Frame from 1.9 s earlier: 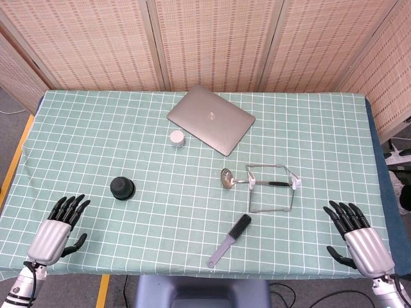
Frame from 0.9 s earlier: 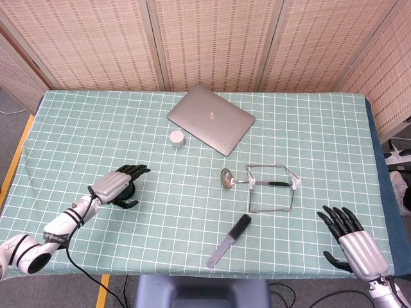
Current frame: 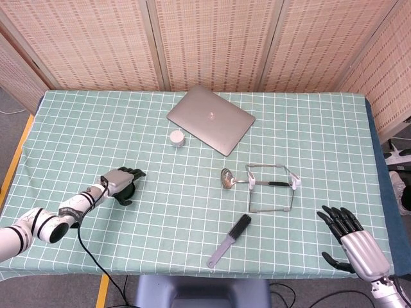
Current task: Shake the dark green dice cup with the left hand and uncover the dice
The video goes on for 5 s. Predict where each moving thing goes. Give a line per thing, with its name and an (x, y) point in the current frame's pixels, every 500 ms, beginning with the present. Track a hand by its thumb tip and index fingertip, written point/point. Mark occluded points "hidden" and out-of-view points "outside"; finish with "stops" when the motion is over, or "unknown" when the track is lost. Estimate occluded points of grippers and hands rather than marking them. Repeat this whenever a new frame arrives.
dark green dice cup cover: (122, 188) (122, 188) (118, 189) (113, 191) (115, 187) (127, 178) (133, 192) (121, 198) (88, 184) (115, 184) (128, 186)
black round dice cup base: (124, 189) (124, 189) (119, 191) (115, 193) (118, 189) (136, 179) (143, 194) (124, 200) (91, 185) (118, 186) (134, 188)
left hand: (132, 202)/(146, 175) (127, 203)/(142, 176) (116, 203)/(130, 180) (111, 205)/(124, 182) (115, 200)/(127, 177) (129, 186)/(139, 166) (135, 200)/(146, 180) (118, 212)/(135, 189) (92, 195)/(105, 173) (114, 198)/(126, 173) (130, 196)/(140, 175)

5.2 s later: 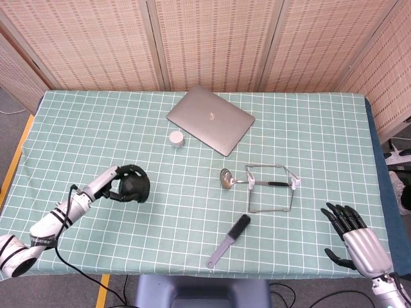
dark green dice cup cover: (134, 187) (127, 197) (124, 192) (124, 192) (123, 192) (123, 192) (121, 191) (123, 188) (101, 178) (98, 180) (98, 180)
black round dice cup base: (141, 189) (129, 199) (125, 194) stops
left hand: (137, 196)/(145, 175) (124, 211)/(140, 190) (120, 209)/(137, 185) (120, 208)/(139, 182) (119, 206)/(139, 175) (117, 202)/(135, 173) (116, 202)/(129, 179) (117, 198)/(129, 176) (97, 189)/(106, 165) (94, 191)/(105, 160) (94, 190)/(103, 156)

